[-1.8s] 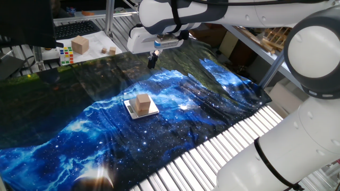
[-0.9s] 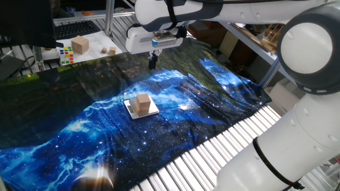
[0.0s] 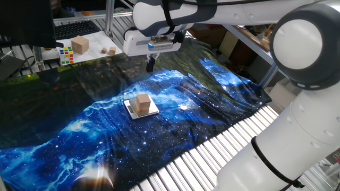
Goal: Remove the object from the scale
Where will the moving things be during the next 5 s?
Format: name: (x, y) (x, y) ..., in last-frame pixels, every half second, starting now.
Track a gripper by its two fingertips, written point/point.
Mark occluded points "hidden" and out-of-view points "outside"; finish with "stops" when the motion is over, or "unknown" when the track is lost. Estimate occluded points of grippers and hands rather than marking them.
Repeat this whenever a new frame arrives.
gripper: (149, 71)/(149, 71) (149, 76)/(149, 76) (149, 77)/(149, 77) (149, 77)/(149, 77) (149, 77)/(149, 77) (149, 77)/(149, 77) (149, 77)/(149, 77) (147, 78)/(147, 78) (145, 83)/(145, 83) (144, 87)/(144, 87) (143, 92)/(143, 92)

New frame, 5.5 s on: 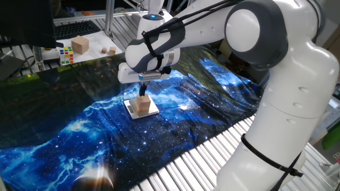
gripper: (142, 95)/(142, 95) (142, 95)/(142, 95) (142, 95)/(142, 95) (142, 95)/(142, 95) (142, 95)/(142, 95) (142, 95)/(142, 95) (142, 95)/(142, 95) (151, 94)/(133, 97) (151, 96)/(133, 99) (151, 99)/(133, 101) (151, 100)/(133, 103)

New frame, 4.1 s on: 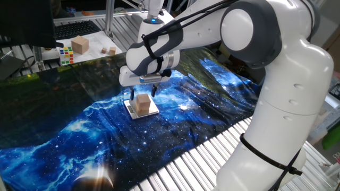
gripper: (151, 96)/(133, 99) (151, 99)/(133, 101) (151, 100)/(133, 103) (151, 101)/(133, 103) (151, 101)/(133, 103) (151, 101)/(133, 103) (147, 101)/(137, 102) (148, 96)/(138, 97) stops

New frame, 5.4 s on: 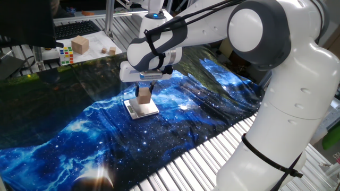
wooden cube: (144, 95) (147, 95) (150, 94) (154, 94) (161, 95) (165, 96) (164, 98) stops
gripper: (148, 95)/(138, 96) (148, 95)/(138, 96) (149, 95)/(138, 96) (159, 93)/(149, 94) (165, 94)/(155, 95) (169, 95)/(160, 97) (169, 97)/(161, 98) (168, 99)/(159, 100) (168, 99)/(159, 100) (168, 99)/(159, 100) (172, 98)/(156, 101)

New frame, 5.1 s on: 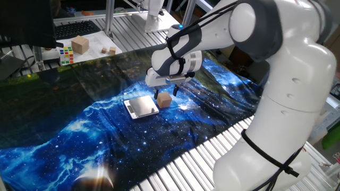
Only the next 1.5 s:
gripper: (172, 96)/(156, 99) (172, 95)/(155, 99) (171, 96)/(154, 99) (163, 92)/(145, 95)

